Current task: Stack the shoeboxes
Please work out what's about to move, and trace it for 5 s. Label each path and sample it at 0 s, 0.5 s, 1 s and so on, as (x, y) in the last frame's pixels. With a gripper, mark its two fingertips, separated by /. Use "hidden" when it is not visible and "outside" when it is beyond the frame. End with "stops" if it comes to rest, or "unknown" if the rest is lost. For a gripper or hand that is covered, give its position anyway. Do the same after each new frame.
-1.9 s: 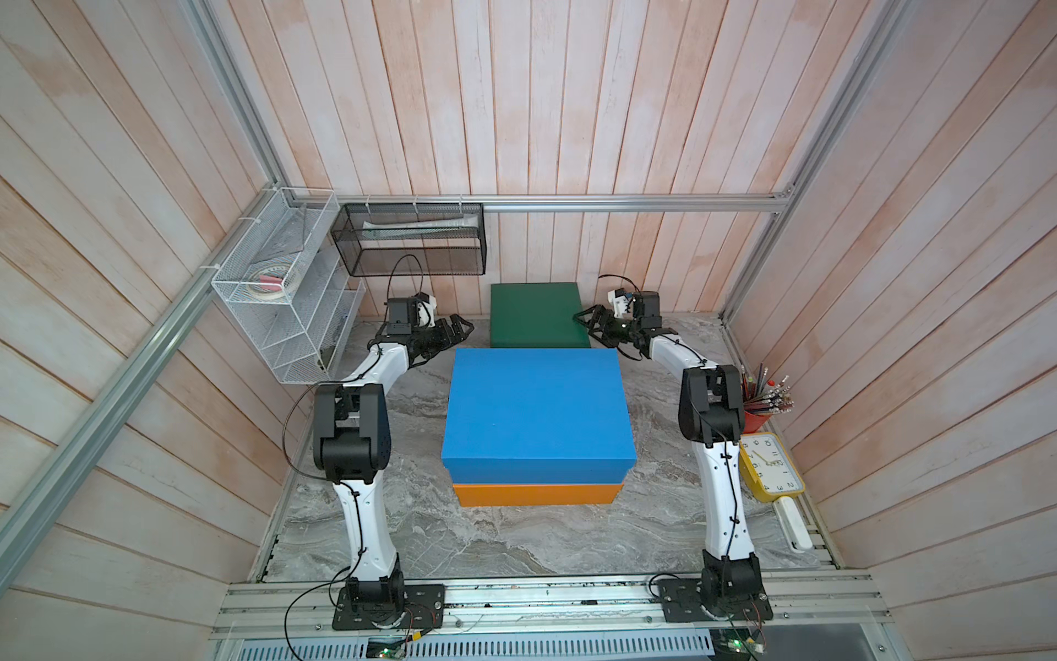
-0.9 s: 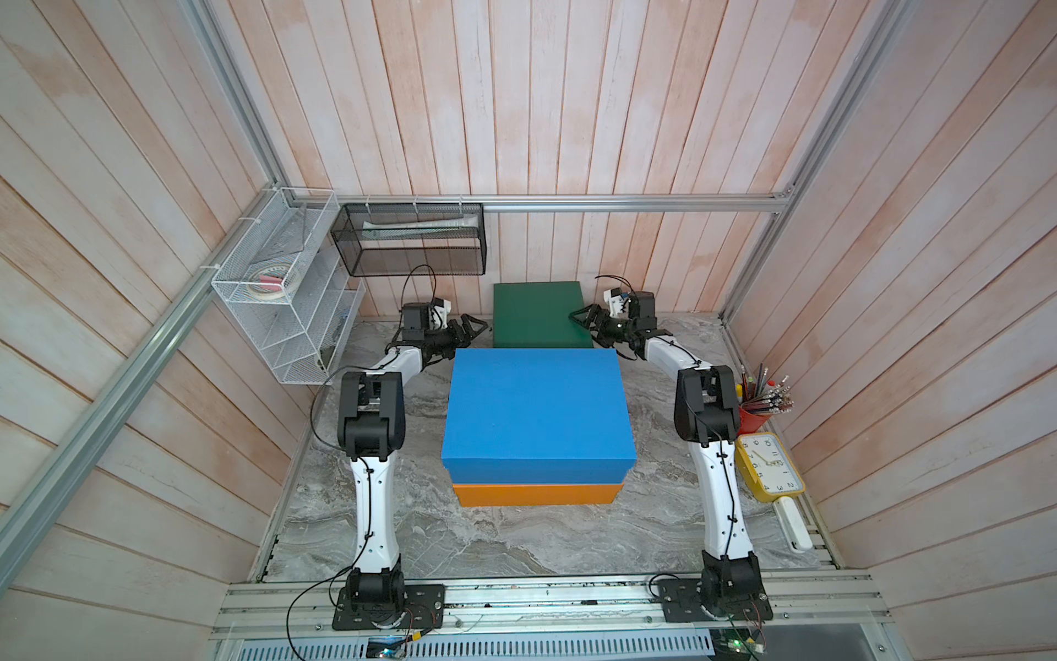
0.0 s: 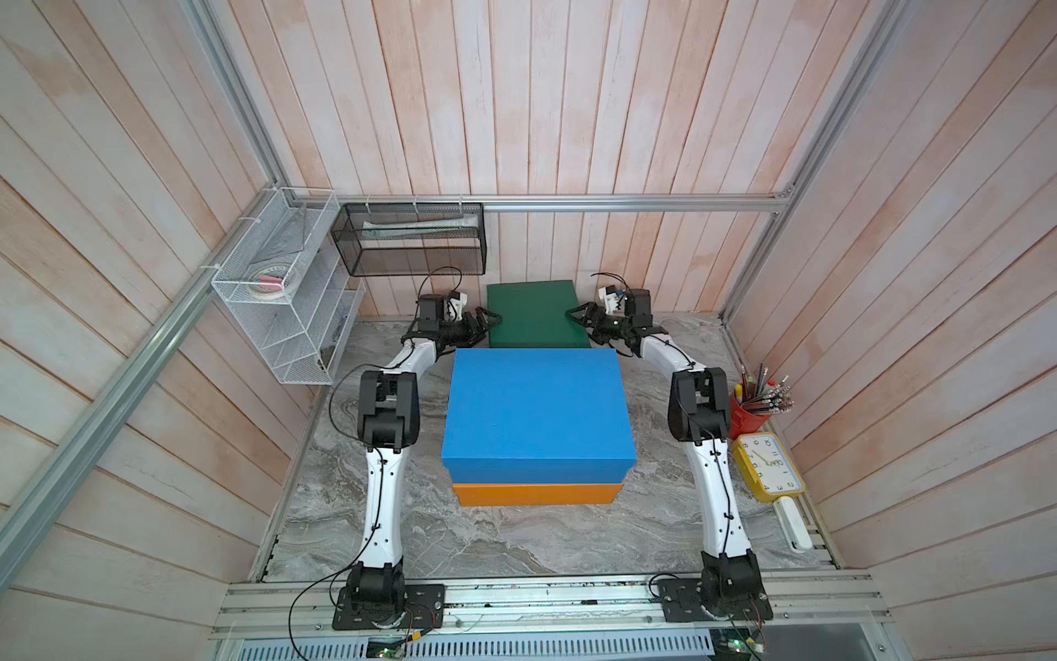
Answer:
green shoebox: (537, 327) (533, 327) (532, 320) (531, 313) (532, 315) (534, 319) (536, 320) (542, 318) (546, 314) (548, 307) (552, 290)
robot's left gripper: (485, 333)/(501, 317) (488, 331)/(503, 316) (485, 326)/(502, 312) (482, 312)/(499, 299) (485, 315)/(505, 304) (486, 323)/(508, 312) (487, 320)/(509, 310) (493, 318)/(516, 310) (498, 313)/(523, 307) (503, 285)/(529, 281) (503, 251)/(529, 247)
robot's right gripper: (565, 313)/(576, 327) (563, 312)/(572, 324) (565, 305)/(572, 316) (566, 292)/(571, 303) (568, 296)/(573, 306) (569, 302)/(574, 312) (571, 305)/(576, 314) (578, 302)/(582, 312) (585, 300)/(589, 308) (587, 303)/(591, 312) (593, 269)/(597, 278)

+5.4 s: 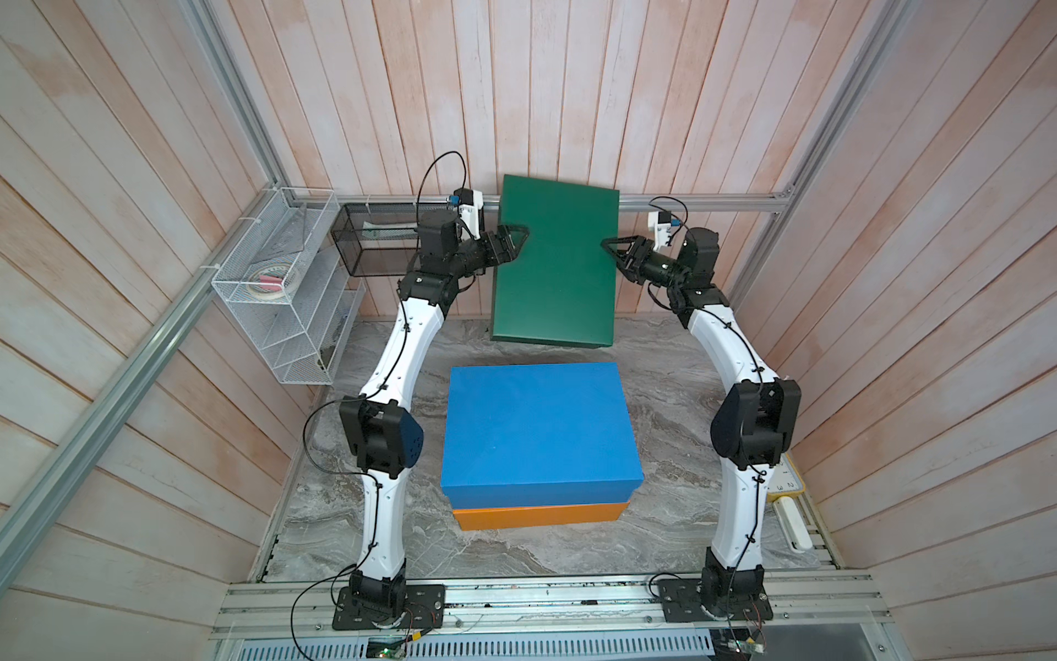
green shoebox: (555, 273) (558, 265) (564, 258) (562, 259) (545, 284) (539, 323) (533, 344) (531, 356) (533, 358) (533, 358) (533, 369)
blue shoebox: (538, 433) (538, 433) (538, 433) (538, 433) (538, 434) (537, 441) (536, 451) stops
robot's left gripper: (502, 237)/(528, 231) (503, 239)/(526, 228) (506, 235)/(530, 221) (501, 231)/(529, 216) (485, 251)/(515, 236) (488, 274)/(517, 262) (489, 290)/(518, 280) (491, 300)/(519, 290) (498, 299)/(524, 288) (503, 294)/(529, 284) (501, 312)/(526, 304)
robot's right gripper: (600, 243)/(604, 253) (608, 226)/(611, 238) (618, 208)/(620, 221) (622, 216)/(623, 229) (603, 261)/(605, 276) (596, 314)/(600, 330) (592, 324)/(598, 342) (594, 336)/(602, 355) (596, 340)/(603, 358) (592, 352)/(600, 371) (595, 358)/(606, 379)

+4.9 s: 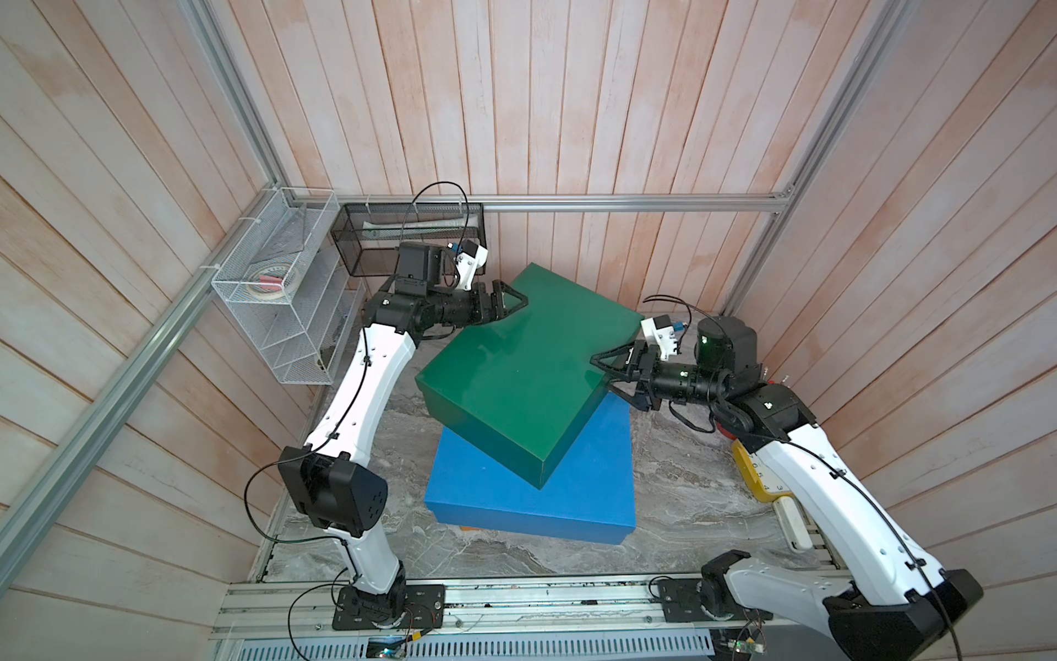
robot's left gripper: (501, 310)/(527, 301) (502, 315)/(527, 309) (503, 316)/(527, 311) (483, 310)/(509, 301) (430, 316)/(459, 299) (410, 349)/(438, 331) (400, 378)/(427, 362) (415, 398)/(441, 384) (427, 403)/(450, 389) (426, 386)/(450, 371) (421, 357)/(446, 342)
robot's right gripper: (592, 360)/(603, 381) (603, 351)/(619, 371) (633, 336)/(653, 354) (649, 293)/(670, 308) (629, 295)/(639, 310) (618, 302)/(626, 314) (610, 305)/(617, 317) (605, 304)/(612, 316) (603, 304)/(610, 316) (611, 310)/(619, 321) (618, 342)/(625, 353)

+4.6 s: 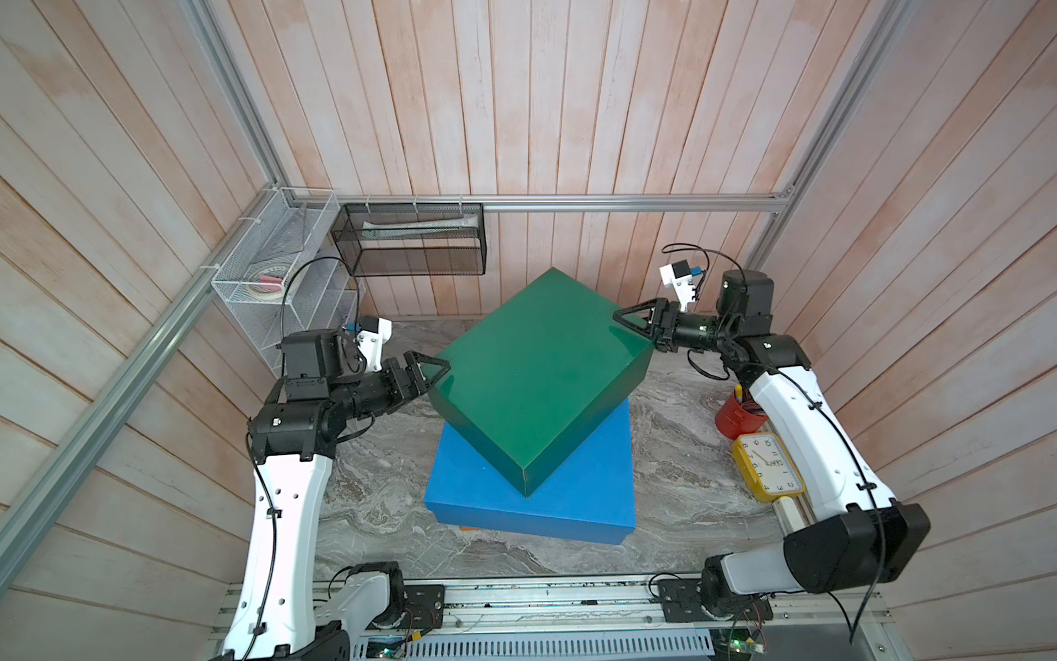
green shoebox: (540, 372) (537, 382) (530, 388) (530, 390) (531, 395) (534, 401) stops
robot's left gripper: (425, 381)/(449, 366) (422, 352)/(447, 337) (429, 342)/(453, 328) (424, 345)/(450, 333) (444, 345)/(468, 334) (453, 347)/(477, 337) (453, 356)/(479, 345) (431, 336)/(461, 323) (398, 407)/(418, 384) (428, 420)/(435, 412) (443, 428)/(449, 421)
robot's right gripper: (614, 316)/(622, 326) (617, 350)/(624, 359) (621, 372)/(627, 379) (616, 362)/(623, 369) (621, 383)/(628, 388) (626, 395)/(635, 400) (630, 402)/(640, 409) (648, 379)/(663, 390) (663, 408)/(667, 427) (634, 426)/(635, 430) (622, 416)/(623, 420)

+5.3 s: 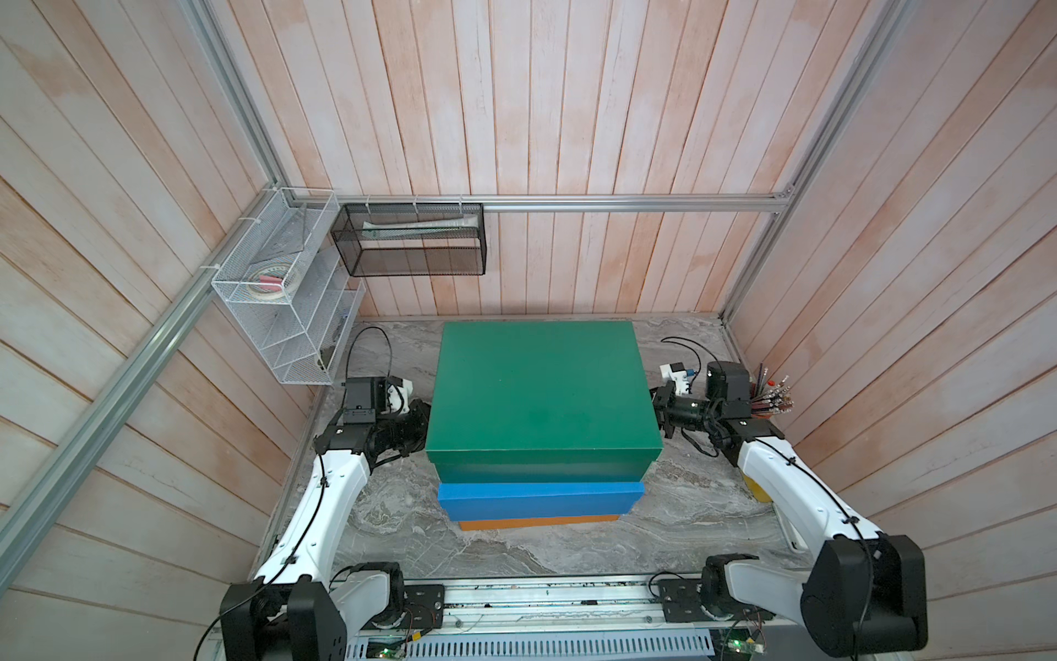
robot's left gripper: (447, 425)/(453, 418) (447, 415)/(454, 408) (450, 413)/(457, 406) (431, 412)/(444, 398) (401, 376)/(422, 360) (425, 363)/(449, 348) (435, 371)/(457, 358) (448, 387)/(470, 375) (448, 391)/(471, 379) (433, 388)/(466, 373) (373, 352)/(410, 332)
robot's right gripper: (621, 400)/(622, 403) (618, 387)/(619, 389) (622, 386)/(624, 391) (623, 380)/(627, 391) (653, 362)/(661, 378) (654, 328)/(659, 343) (628, 339)/(634, 354) (625, 339)/(633, 354) (626, 342)/(633, 358) (633, 344)/(642, 362) (698, 304)/(719, 324)

